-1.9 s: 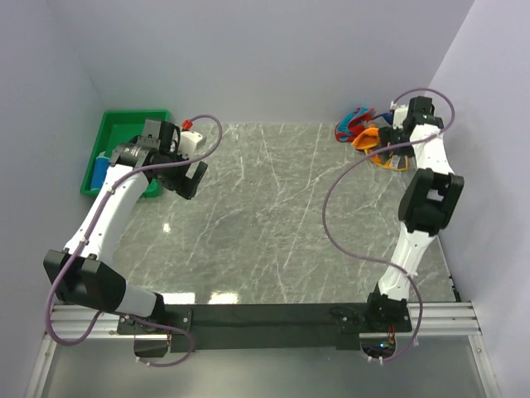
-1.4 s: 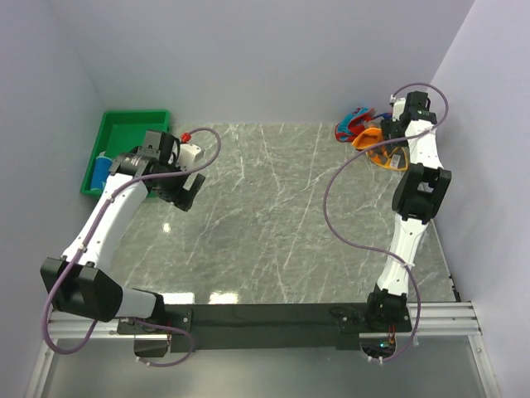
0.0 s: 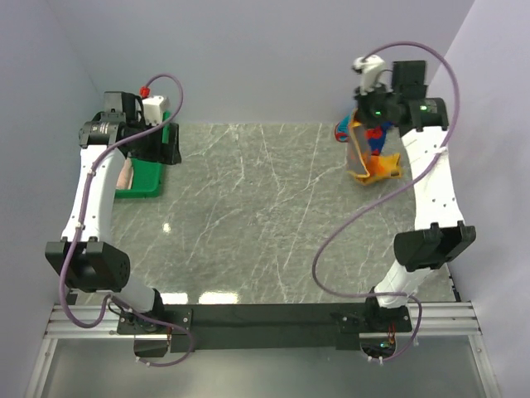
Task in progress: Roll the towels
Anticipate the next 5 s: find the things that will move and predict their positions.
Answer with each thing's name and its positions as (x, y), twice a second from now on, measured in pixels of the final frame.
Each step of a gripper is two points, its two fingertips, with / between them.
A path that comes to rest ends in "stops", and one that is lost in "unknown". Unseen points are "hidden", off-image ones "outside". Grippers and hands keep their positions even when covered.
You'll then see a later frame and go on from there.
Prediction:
orange and grey towel: (370, 159) (317, 189) (266, 217) (265, 217) (265, 217) (265, 217) (264, 217) (266, 216) stops
robot's left gripper: (156, 155)/(181, 160) (173, 154)/(195, 158) (146, 162)/(167, 161) (176, 197)/(191, 205) (173, 199)/(190, 209) (174, 204)/(190, 216) (198, 233)/(205, 249) (205, 236)/(210, 248) (201, 230)/(201, 230) (190, 176)/(190, 176) (172, 201)/(172, 201)
robot's right gripper: (355, 117)/(355, 117) (293, 145)/(293, 145) (248, 207)/(254, 197) (316, 233)/(320, 228) (318, 235)/(322, 229) (320, 234)/(320, 234) (319, 231)/(319, 231) (321, 228)/(321, 228) (331, 215)/(331, 215) (354, 165)/(354, 165) (374, 206)/(374, 206)

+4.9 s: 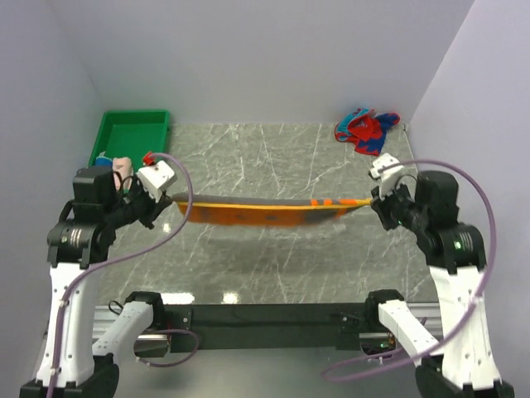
orange and grey towel: (269, 211) (267, 236) (265, 216) stops
robot's left gripper: (172, 199)/(172, 199) (185, 202)/(185, 202) (194, 178)/(199, 179) (181, 197)/(184, 198) (191, 228)/(192, 229) (188, 236)/(189, 237) (188, 237)/(188, 237) (189, 213)/(198, 217) (198, 175)/(204, 176) stops
robot's right gripper: (373, 203)/(373, 203) (347, 198)/(347, 198) (333, 170)/(345, 166) (342, 206)/(343, 206) (331, 247)/(331, 247) (335, 253)/(335, 253) (344, 250)/(344, 250) (332, 214)/(345, 208) (338, 188)/(346, 186) (337, 184)/(345, 182) (340, 188)/(340, 188)

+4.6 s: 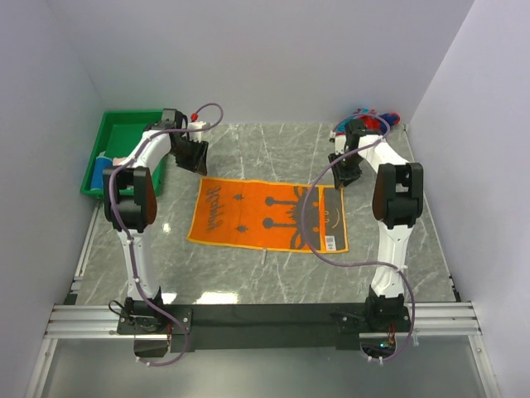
robot's left gripper: (197, 171)/(207, 174) (198, 173)/(207, 175) (204, 177)/(209, 178) (205, 174)/(205, 174) (195, 174)/(195, 174) (191, 214)/(191, 214) (190, 217)/(190, 217) (188, 216)/(188, 216) (188, 224)/(190, 225) (183, 215)/(188, 219) (195, 214)/(200, 217)
robot's right gripper: (336, 187)/(344, 186) (340, 188)/(340, 188) (340, 188)/(340, 188) (341, 181)/(341, 181) (342, 180)/(342, 180) (345, 215)/(345, 215) (341, 216)/(341, 216) (343, 213)/(343, 213) (341, 222)/(345, 221) (339, 206)/(344, 204) (320, 214)/(323, 213)

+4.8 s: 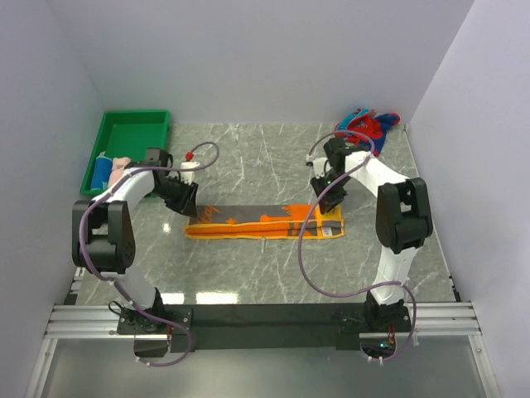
robot's left gripper: (191, 212)/(197, 215) (196, 220)/(199, 222) (193, 236)/(194, 237) (195, 230)/(199, 234) (205, 228)/(210, 232) (197, 231)/(206, 240) (190, 231)/(198, 241) (187, 235)/(191, 242) (188, 238)/(188, 238) (187, 240)/(188, 242) (185, 224)/(185, 224)
robot's right gripper: (323, 213)/(326, 211) (324, 225)/(325, 224) (327, 227)/(328, 227) (322, 243)/(326, 239) (319, 218)/(324, 214) (323, 227)/(332, 220) (335, 231)/(343, 225) (341, 232)/(341, 232) (340, 232)/(340, 232) (339, 233)/(339, 233) (342, 221)/(342, 221)

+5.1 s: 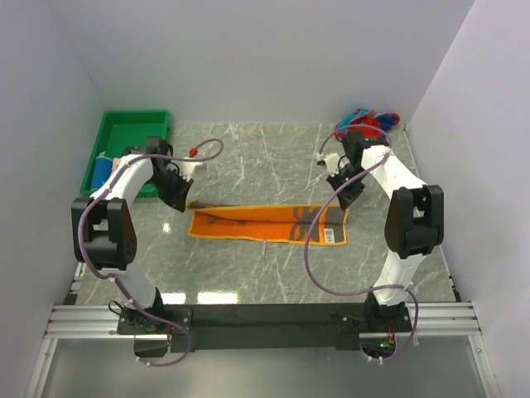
orange and grey towel: (268, 223) (268, 212) (268, 217) (267, 223) (267, 224) (267, 224) (269, 220) (269, 217) (269, 216) (269, 216) (277, 216)
robot's left gripper: (185, 211)/(185, 211) (186, 190)/(186, 190) (186, 216)/(186, 216) (184, 235)/(184, 235) (179, 231)/(184, 235) (196, 208)/(199, 210) (198, 199)/(201, 200) (196, 200)/(203, 202) (191, 207)/(202, 209) (187, 203)/(203, 205) (185, 203)/(201, 205)
robot's right gripper: (343, 209)/(343, 209) (343, 187)/(343, 187) (345, 216)/(345, 216) (343, 232)/(343, 232) (341, 234)/(346, 230) (331, 226)/(334, 225) (335, 229)/(338, 228) (347, 215)/(352, 214) (343, 198)/(350, 197) (339, 222)/(349, 222) (335, 223)/(335, 223)

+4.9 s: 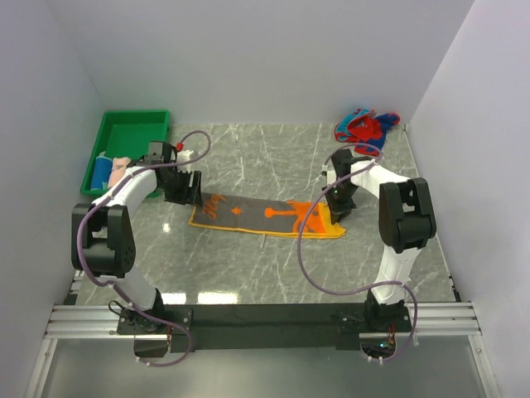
orange and grey towel: (268, 216) (298, 215) (290, 214) (284, 214) (281, 214) (279, 214) (279, 214) (278, 214) (271, 210) (265, 207) (259, 204)
robot's left gripper: (186, 203)/(202, 205) (185, 203)/(204, 206) (187, 202)/(208, 204) (187, 201)/(208, 204) (187, 201)/(208, 204) (191, 201)/(209, 204) (223, 215)/(227, 216) (229, 205)/(232, 205) (223, 177)/(232, 180) (227, 202)/(234, 204) (243, 172)/(247, 173)
robot's right gripper: (334, 223)/(335, 223) (368, 215)/(368, 215) (335, 208)/(335, 208) (313, 214)/(313, 214) (306, 212)/(306, 212) (300, 213)/(306, 213) (320, 190)/(326, 190) (323, 211)/(325, 211) (294, 236)/(298, 235) (295, 242)/(299, 242) (296, 235)/(301, 234)

